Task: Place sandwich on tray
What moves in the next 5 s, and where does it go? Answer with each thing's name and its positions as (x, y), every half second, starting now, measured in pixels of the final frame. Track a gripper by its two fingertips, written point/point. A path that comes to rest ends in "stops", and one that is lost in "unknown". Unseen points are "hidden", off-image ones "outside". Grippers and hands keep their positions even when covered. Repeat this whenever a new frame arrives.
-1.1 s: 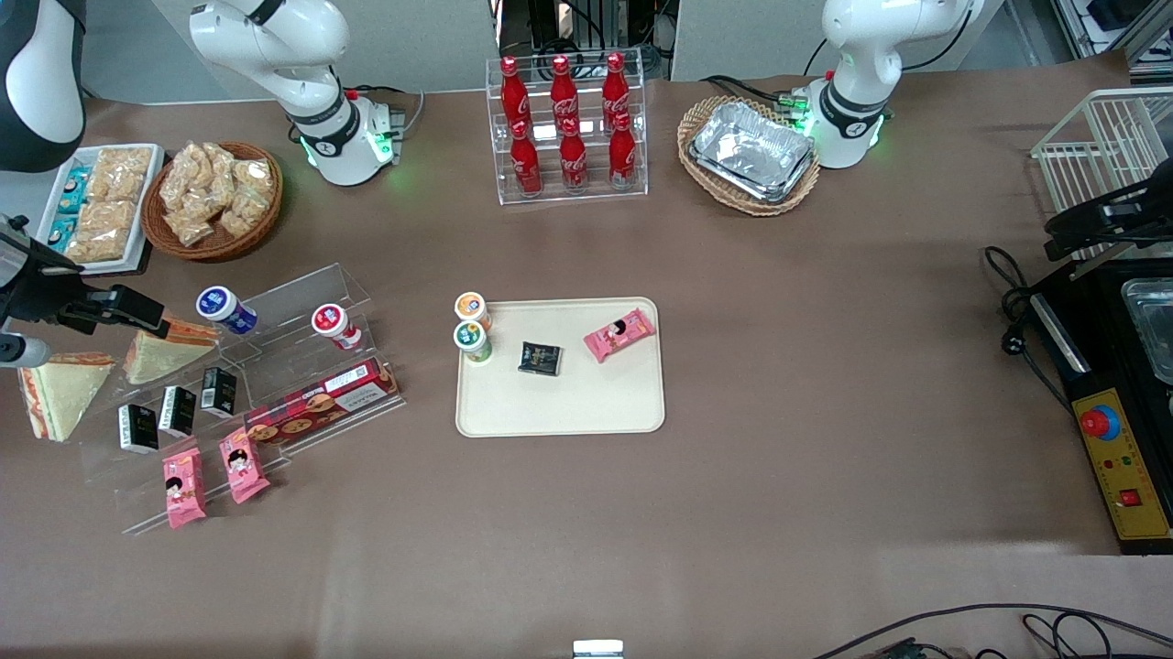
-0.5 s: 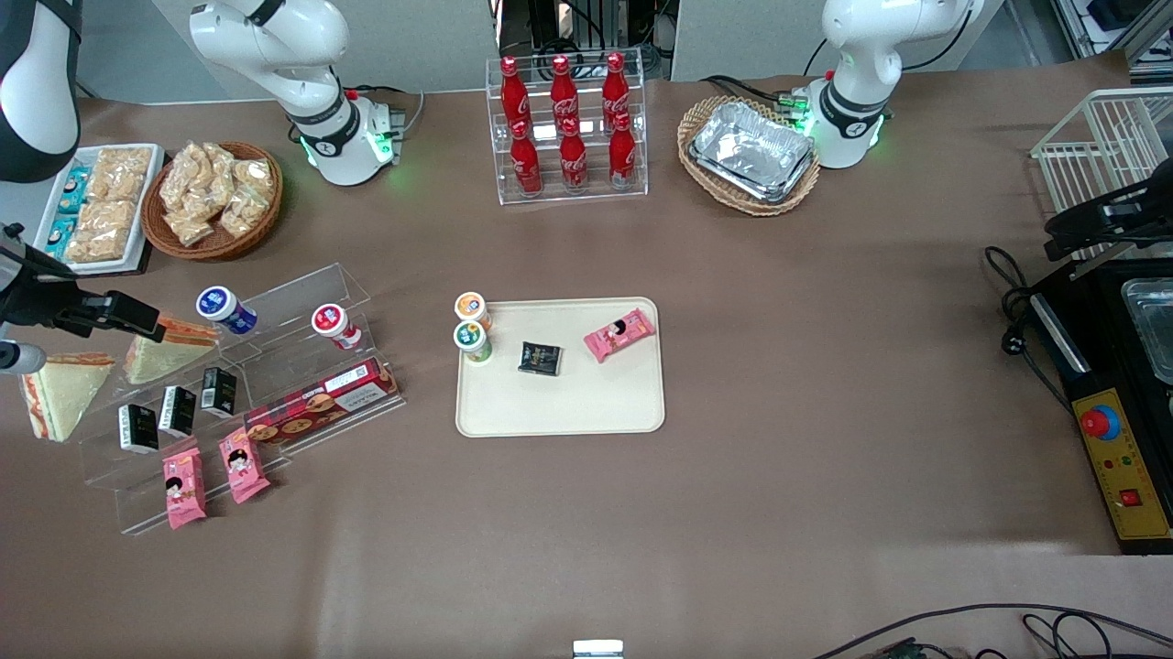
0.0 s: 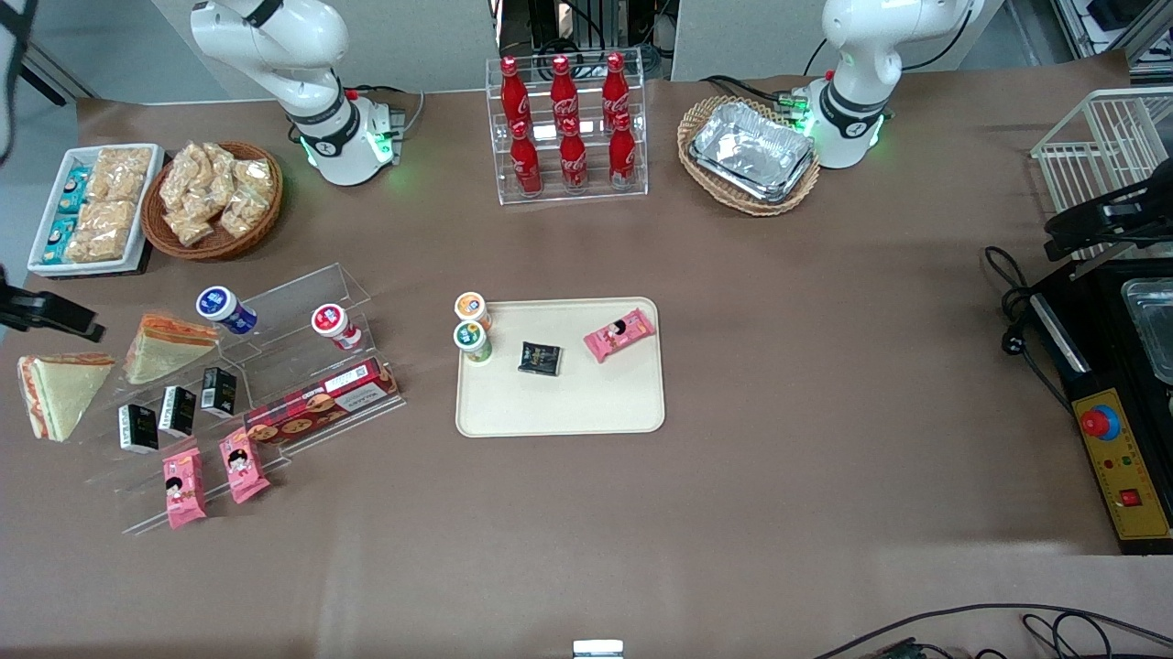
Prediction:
wrapped triangular sandwich: (61, 392) (61, 392) (61, 392) (61, 392) (61, 392) (61, 393) (30, 387) (33, 360) (157, 368) (337, 358) (463, 371)
gripper: (40, 325)/(105, 335) outside outside/(5, 343) outside/(51, 365) (29, 363)/(78, 374) (54, 376)/(76, 381) (25, 374)/(36, 377) (14, 337)/(25, 340) (158, 347)/(166, 354) (363, 328)/(370, 338) (486, 360)/(490, 370)

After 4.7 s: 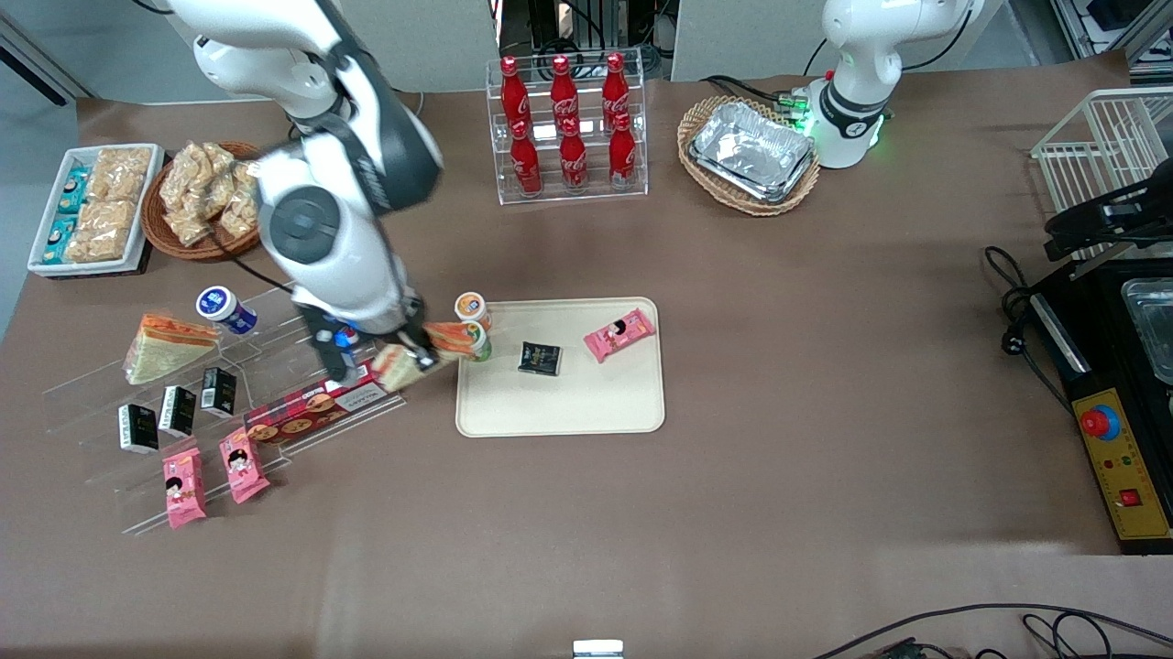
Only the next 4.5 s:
wrapped triangular sandwich: (418, 353) (501, 386) (537, 399) (544, 403) (544, 410) stops
gripper: (426, 343)/(431, 353) (520, 380)/(523, 390) (542, 399)/(544, 408) (550, 394)/(552, 404) (550, 405)/(550, 415) (550, 403)/(551, 436) (524, 384)/(533, 435) (357, 378)/(396, 419) (144, 413)/(203, 430) (69, 379)/(135, 380)

